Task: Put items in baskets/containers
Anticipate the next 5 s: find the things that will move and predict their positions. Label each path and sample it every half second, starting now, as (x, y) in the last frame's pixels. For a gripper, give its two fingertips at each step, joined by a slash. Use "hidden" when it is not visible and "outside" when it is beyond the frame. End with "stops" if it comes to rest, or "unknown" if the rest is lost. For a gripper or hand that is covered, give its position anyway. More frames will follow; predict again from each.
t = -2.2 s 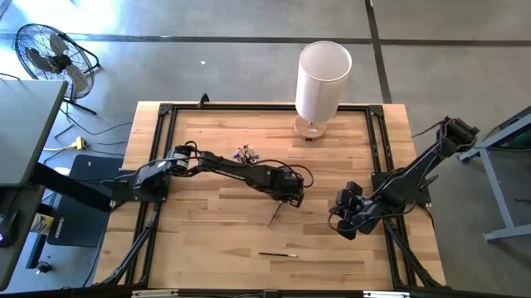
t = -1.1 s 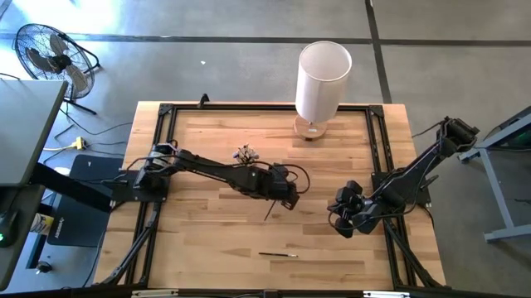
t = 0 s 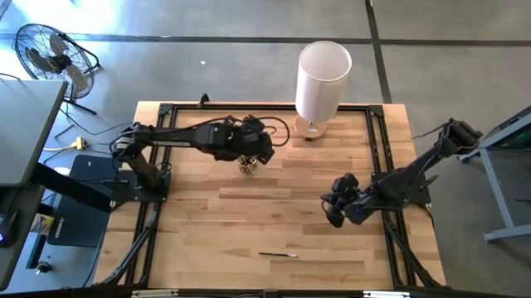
robot's left gripper: (257, 132)/(257, 132) (259, 132)/(259, 132) (252, 137)/(252, 137) (249, 150)/(250, 151) (244, 149)/(248, 157) (247, 139)/(252, 146) (243, 199)/(248, 205) (233, 223)/(233, 223) (213, 221)/(213, 222) stops
robot's right gripper: (322, 198)/(322, 198) (316, 192)/(316, 192) (312, 185)/(312, 185) (309, 176)/(309, 176) (309, 174)/(309, 174) (309, 185)/(309, 185) (312, 197)/(312, 197) (310, 206)/(310, 206) (294, 232)/(294, 232) (302, 253)/(303, 249) (299, 260)/(300, 253)

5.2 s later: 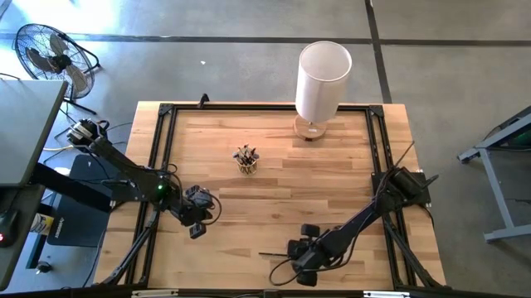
thin black makeup brush: (279, 255) (280, 252) (279, 241) (269, 233) (263, 226) (260, 224) (260, 223) (259, 223) (258, 223) (259, 220) (264, 207)
robot's left gripper: (212, 218)/(212, 218) (221, 216)/(221, 216) (228, 210)/(229, 221) (239, 219)/(239, 231) (252, 218)/(252, 230) (256, 215)/(255, 227) (262, 216)/(262, 228) (265, 221)/(264, 232) (262, 220)/(262, 231) (263, 219)/(263, 230) (266, 203)/(269, 213)
robot's right gripper: (299, 261)/(300, 255) (300, 256)/(300, 256) (298, 244)/(298, 244) (285, 235)/(285, 235) (276, 226)/(276, 226) (272, 224)/(272, 224) (269, 222)/(269, 222) (268, 223)/(268, 223) (290, 224)/(290, 224) (301, 228)/(301, 228) (292, 211)/(292, 206)

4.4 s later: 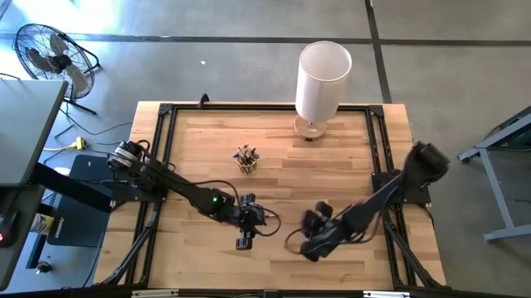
thin black makeup brush: (258, 223) (264, 207) (264, 206) (263, 206) (263, 206) (262, 206) (262, 207) (262, 207) (261, 206) (262, 208) (262, 193)
robot's left gripper: (262, 222)/(261, 234) (266, 204)/(268, 214) (266, 203)/(269, 212) (266, 202)/(269, 211) (266, 200)/(270, 209) (271, 192)/(276, 201) (274, 193)/(280, 201) (271, 191)/(277, 199) (271, 197)/(272, 198) (275, 199)/(275, 199) (278, 183)/(278, 183)
robot's right gripper: (300, 230)/(300, 230) (293, 213)/(293, 210) (282, 208)/(282, 201) (279, 198)/(279, 193) (280, 199)/(280, 193) (304, 201)/(305, 198) (318, 203)/(318, 202) stops

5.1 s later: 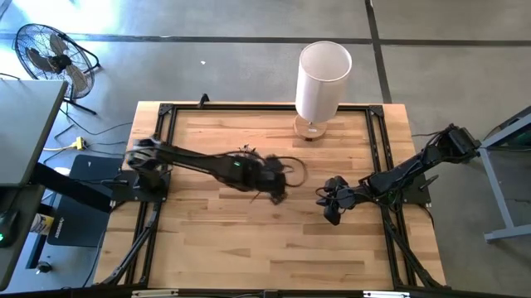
thin black makeup brush: (261, 189) (254, 171) (248, 154) (245, 149) (247, 154) stops
robot's left gripper: (279, 175)/(279, 175) (249, 146)/(249, 146) (248, 134)/(248, 134) (254, 141)/(254, 141) (253, 152)/(253, 153) (256, 148)/(256, 154) (254, 139)/(254, 147) (253, 160)/(253, 161) (232, 170)/(232, 170) (213, 172)/(213, 172) (210, 175)/(210, 175)
robot's right gripper: (317, 204)/(317, 204) (315, 201)/(315, 201) (312, 195)/(312, 195) (311, 188)/(312, 187) (310, 185)/(310, 185) (310, 183)/(310, 183) (309, 182)/(309, 181) (307, 180)/(307, 180) stops

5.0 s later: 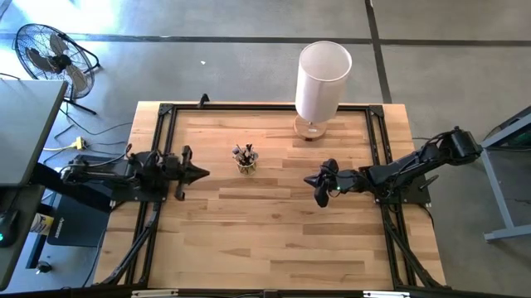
robot's right gripper: (304, 180)/(304, 180) (304, 182)/(304, 181) (312, 184)/(312, 184) (332, 183)/(332, 183) (335, 172)/(335, 172) stops

